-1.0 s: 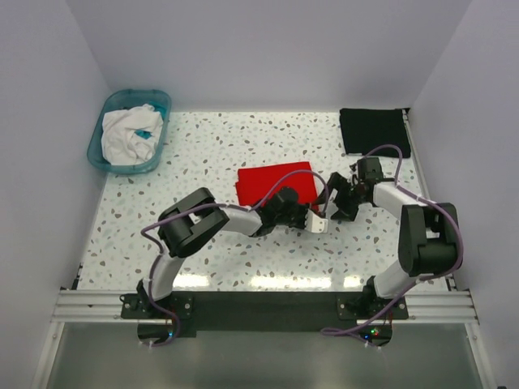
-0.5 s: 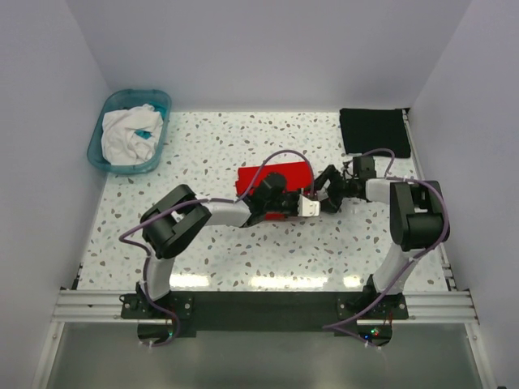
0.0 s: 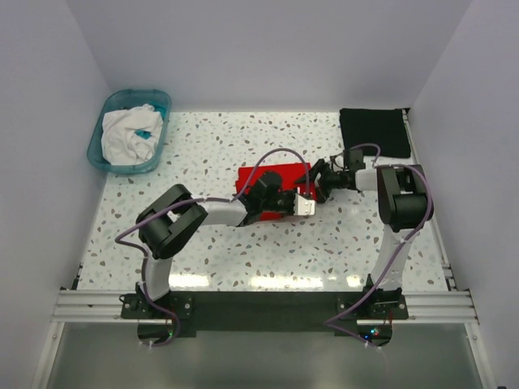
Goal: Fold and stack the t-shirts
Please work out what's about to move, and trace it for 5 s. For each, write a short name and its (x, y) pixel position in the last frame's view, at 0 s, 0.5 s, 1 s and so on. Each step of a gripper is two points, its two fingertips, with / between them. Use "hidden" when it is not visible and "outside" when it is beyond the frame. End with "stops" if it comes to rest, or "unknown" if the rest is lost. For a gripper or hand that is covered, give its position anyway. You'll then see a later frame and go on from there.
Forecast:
folded red t-shirt: (277, 191) (287, 183) (297, 174) (312, 157) (325, 140) (338, 125) (346, 115) (358, 113) (370, 116) (374, 123) (377, 128)
robot's left gripper: (309, 204)/(309, 204) (306, 197)/(306, 208) (280, 177)/(287, 203) (263, 186)/(272, 208) (258, 188)/(268, 209) (258, 188)/(268, 209) (258, 187)/(268, 208) (258, 189)/(268, 210) stops
robot's right gripper: (294, 185)/(300, 198) (295, 189)/(295, 189) (314, 166)/(314, 167) (335, 138)/(335, 138) (346, 126)/(346, 126) (352, 109)/(352, 109) (358, 100)/(359, 100) (366, 100)/(366, 100) (391, 99)/(391, 99) (390, 111)/(391, 111) (389, 111)/(414, 102)

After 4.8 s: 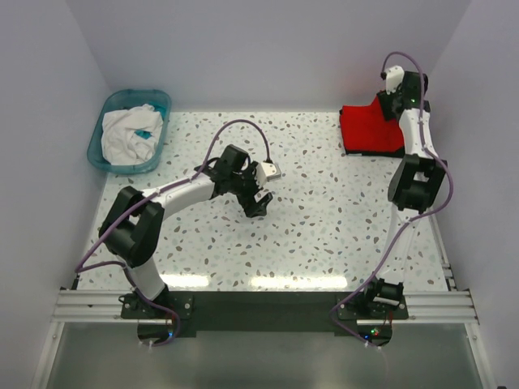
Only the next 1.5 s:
robot's left gripper: (257, 192)/(266, 213) (251, 184)/(263, 203) (228, 110)/(250, 124) (207, 172)/(228, 182)
robot's right gripper: (388, 112)/(403, 107) (390, 106)/(416, 98) (378, 80)/(408, 74) (324, 191)/(346, 181)

